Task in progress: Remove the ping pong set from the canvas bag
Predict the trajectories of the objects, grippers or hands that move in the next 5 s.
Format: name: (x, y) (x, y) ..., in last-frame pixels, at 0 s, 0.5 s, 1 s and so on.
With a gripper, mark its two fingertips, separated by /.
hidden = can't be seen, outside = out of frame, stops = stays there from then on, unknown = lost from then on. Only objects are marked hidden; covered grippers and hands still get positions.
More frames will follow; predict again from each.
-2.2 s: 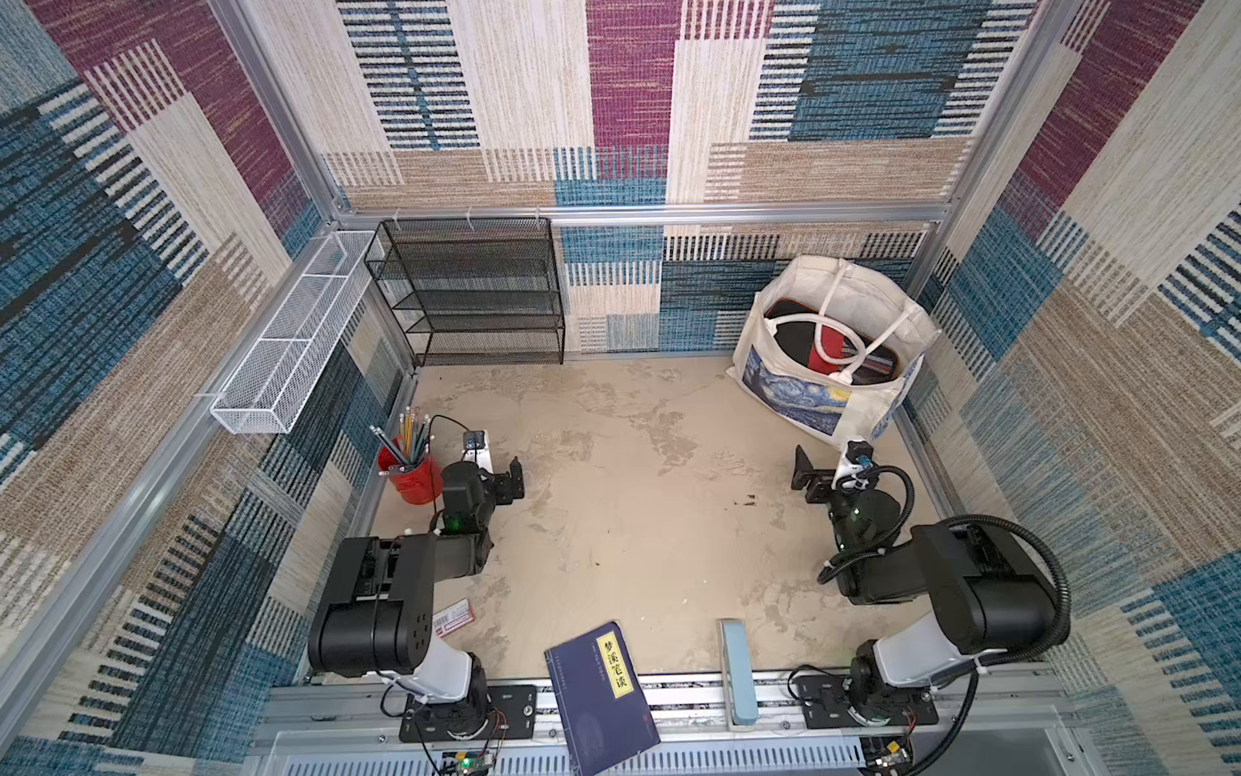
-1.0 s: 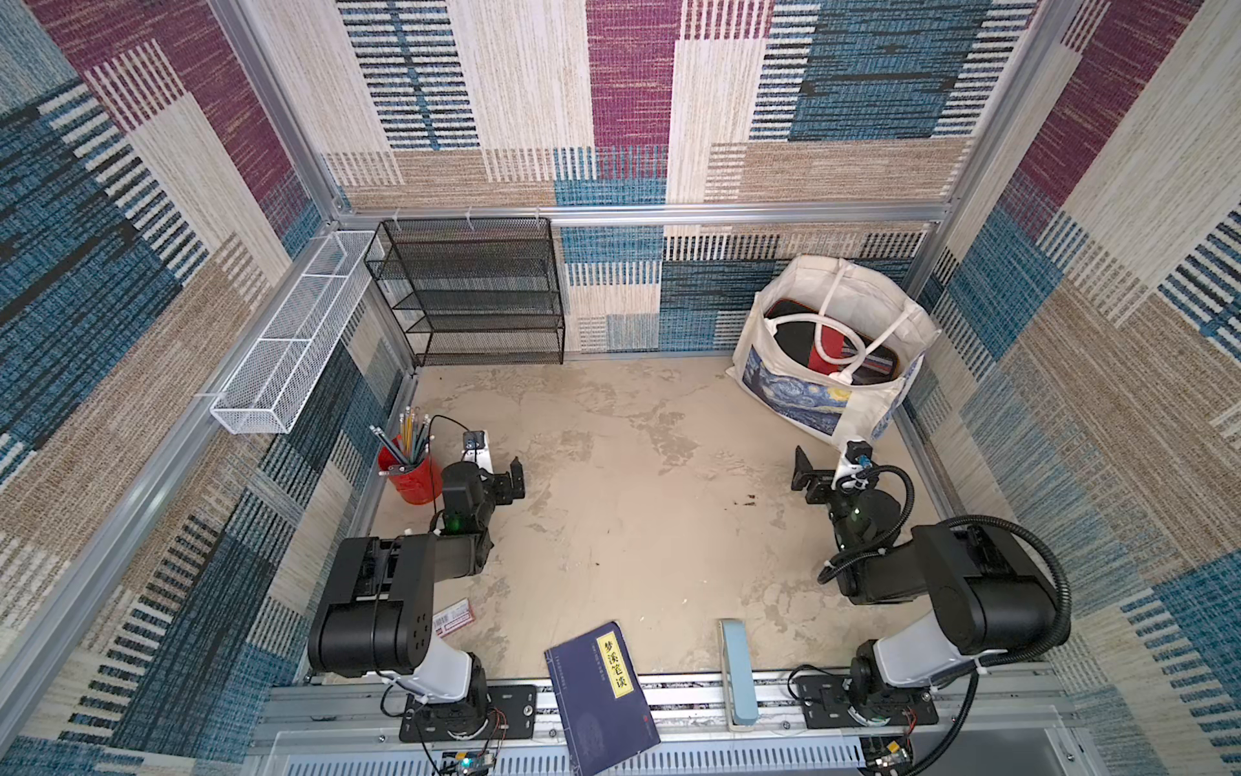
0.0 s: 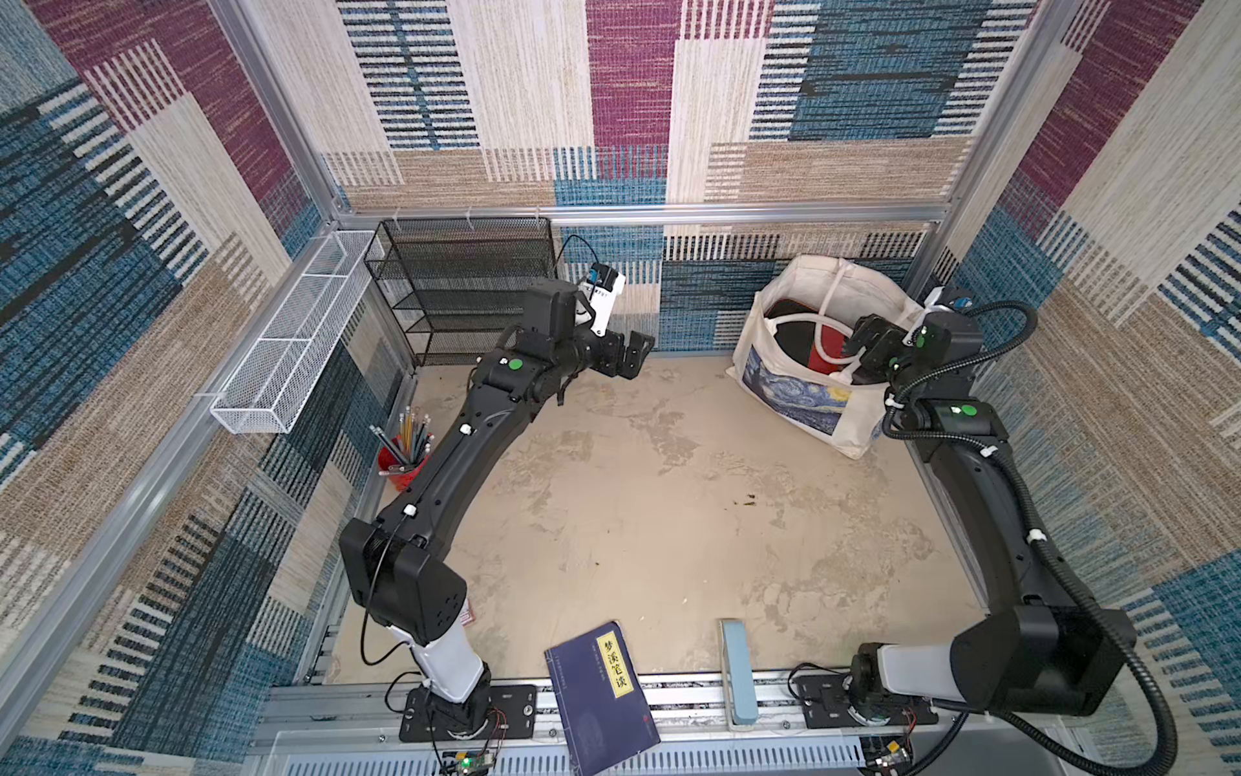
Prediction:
cream canvas tote bag: (832, 355) (832, 355) (828, 357) (828, 372) (823, 388) (818, 404) (812, 419) (779, 413) (683, 425) stops
black and red ping pong set: (828, 347) (828, 347) (828, 349) (824, 361) (818, 376) (811, 391) (805, 405) (779, 398) (683, 421) (685, 433) (685, 437)
robot's left gripper: (606, 324)/(652, 342) (629, 355)/(671, 376) (632, 371)/(673, 392) (646, 340)/(688, 361) (708, 339)/(745, 362) (707, 334)/(746, 353) (737, 355)/(739, 356) (689, 362)/(692, 363) (618, 406)/(621, 407) (586, 399)/(609, 407) (579, 379)/(620, 393)
robot's right gripper: (862, 320)/(912, 346) (890, 344)/(938, 374) (892, 361)/(898, 365) (865, 391)/(867, 392) (841, 442)/(843, 443) (824, 452)/(826, 452) (823, 453)/(825, 453) (819, 430)/(821, 430) (775, 413)/(777, 413) (763, 400)/(784, 398) (724, 393)/(763, 380)

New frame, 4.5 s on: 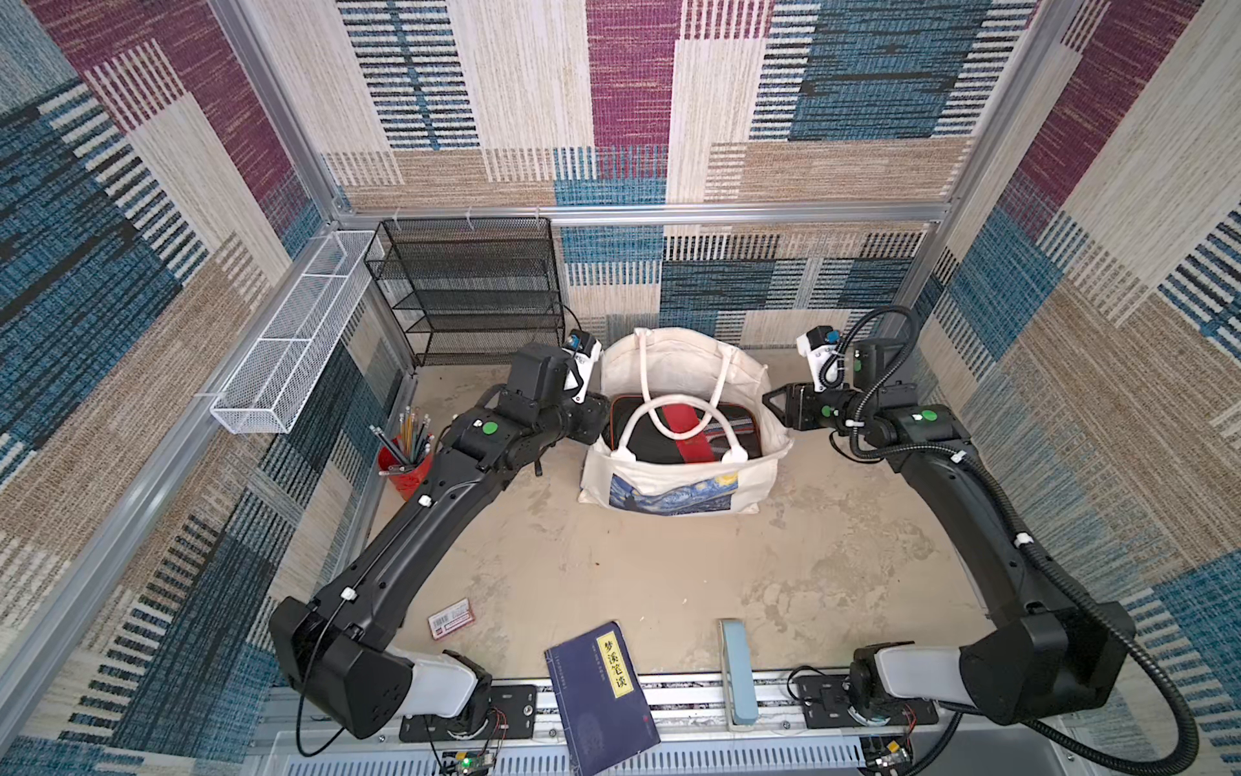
robot's left gripper: (586, 399)/(609, 407) (579, 379)/(620, 393) (601, 395)/(603, 395) (602, 391)/(604, 392) (606, 378)/(607, 378) (608, 375)/(609, 376) (609, 378)/(611, 379) (614, 383)/(615, 383) stops
robot's right gripper: (763, 400)/(784, 398) (724, 394)/(763, 381) (709, 435)/(736, 427) (716, 426)/(718, 425) (728, 476)/(731, 468) (707, 521)/(716, 484) (683, 435)/(717, 419) (691, 429)/(721, 431) (681, 391)/(705, 388) (699, 295)/(730, 287) (672, 364)/(703, 335)

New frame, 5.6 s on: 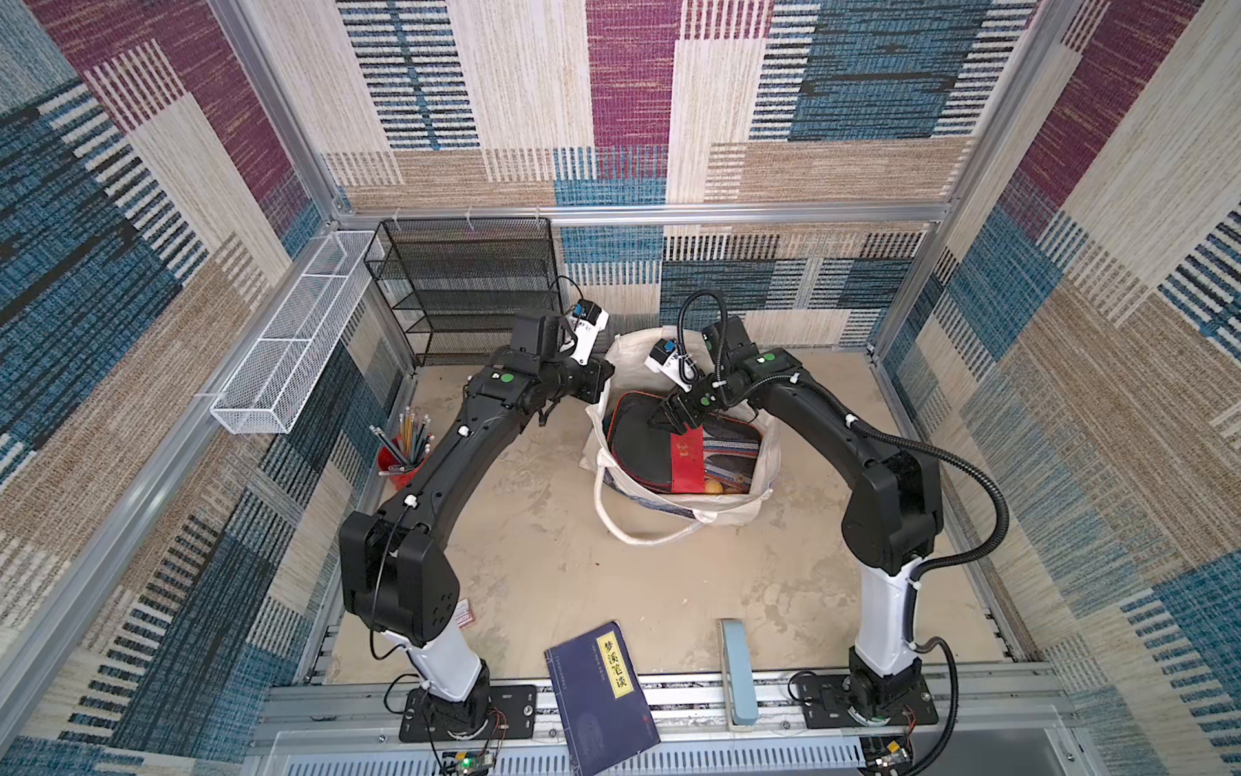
black and red ping pong set: (683, 446) (678, 446) (682, 428) (689, 417) (691, 429) (684, 441) (684, 442) (685, 440) (685, 438) stops
robot's left gripper: (611, 367)/(612, 368) (610, 365)/(612, 366) (598, 373)/(600, 374) (630, 396)/(631, 396) (635, 397)/(636, 398) (637, 398)/(638, 398) (637, 398)/(638, 398) (628, 382)/(630, 383) (627, 384)/(628, 384) (632, 387)/(633, 387) (641, 393)/(642, 393)
robot's right gripper: (650, 423)/(666, 403) (661, 409)/(662, 408) (681, 345)/(683, 343) (673, 365)/(675, 364) (667, 380)/(693, 362) (684, 404)/(715, 390) (685, 415)/(718, 403) (662, 425)/(698, 406) (686, 432)/(724, 422) (694, 424)/(730, 417) (681, 434)/(699, 430)

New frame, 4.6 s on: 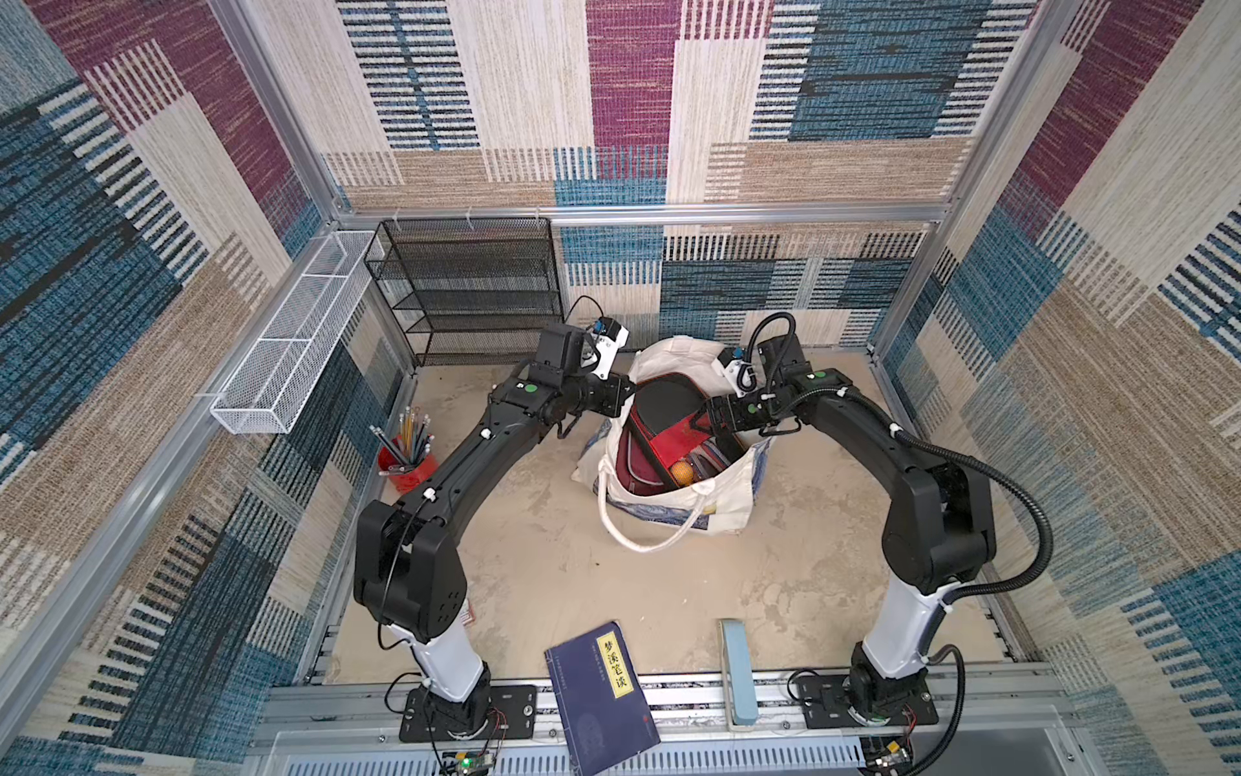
black and red ping pong set: (685, 435) (688, 429) (692, 424) (729, 424) (776, 425) (823, 427) (832, 406) (837, 389) stops
robot's right gripper: (693, 425)/(726, 419) (683, 433)/(695, 431) (693, 412)/(697, 411) (728, 349)/(735, 346) (829, 299)/(842, 298) (846, 400)/(857, 402) (847, 394)/(853, 396) (858, 366)/(864, 368) (859, 370)/(864, 373) (858, 373)/(864, 376) (865, 380)/(883, 387)

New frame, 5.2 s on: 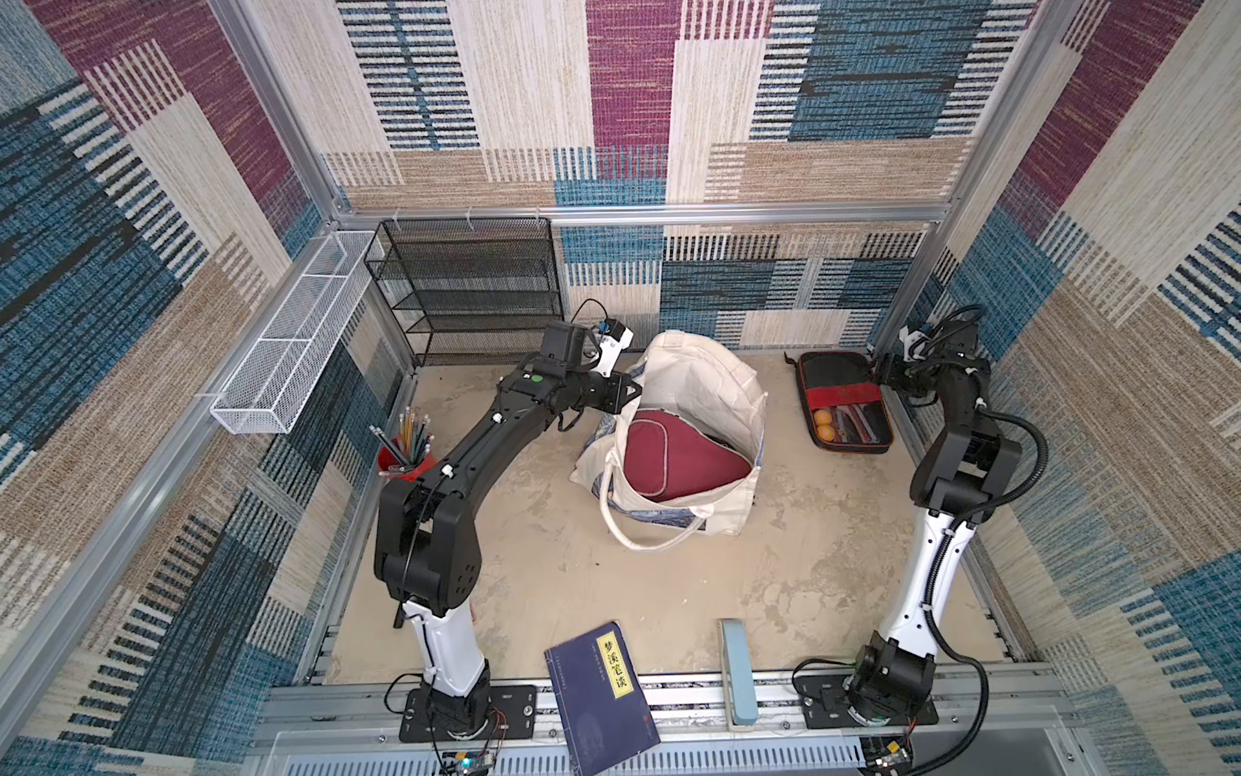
robot's left gripper: (638, 390)/(639, 390) (635, 387)/(636, 387) (630, 390)/(631, 390) (623, 398)/(625, 399) (623, 403)/(624, 403) (627, 406)/(628, 406) (628, 407)/(629, 408) (624, 403)/(626, 403) (617, 397)/(618, 397) (624, 409)/(625, 409) (627, 413)/(629, 413)
robot's right gripper: (866, 371)/(892, 379) (829, 377)/(868, 384) (786, 377)/(828, 370) (658, 410)/(689, 377) (651, 444)/(682, 416) (659, 460)/(684, 436) (667, 460)/(677, 449) (678, 447)/(679, 445) (704, 394)/(706, 392) (694, 418)/(696, 416) (677, 440)/(698, 422)

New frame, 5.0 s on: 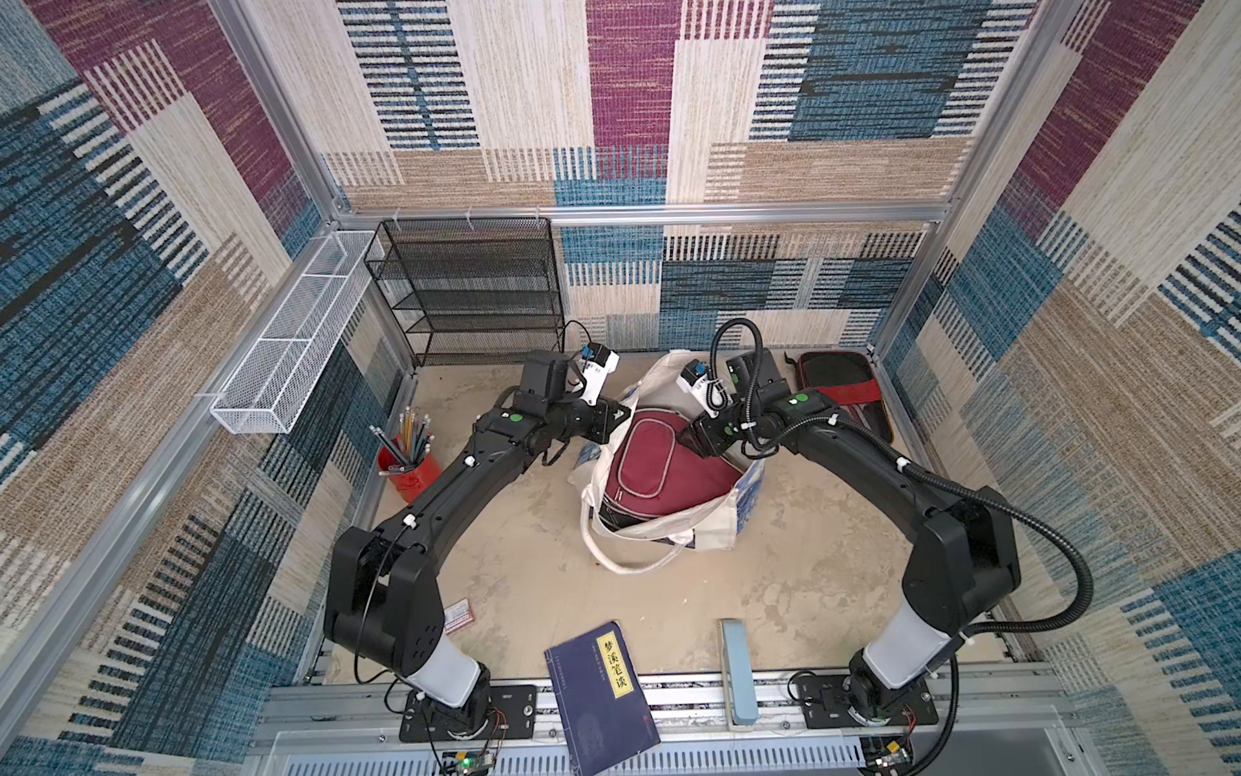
maroon paddle case: (671, 466) (671, 466) (677, 459) (706, 395) (735, 338) (845, 361) (871, 473) (869, 494) (867, 514) (873, 517) (881, 517)
robot's right gripper: (677, 440)/(698, 422) (670, 462)/(694, 444) (679, 442)/(681, 440) (713, 378)/(717, 375) (750, 323)/(756, 322) (862, 345)/(869, 344) (889, 452)/(895, 455) (872, 472)/(876, 474) (897, 510)/(901, 513) (907, 516)/(910, 518) (919, 512)/(921, 514)

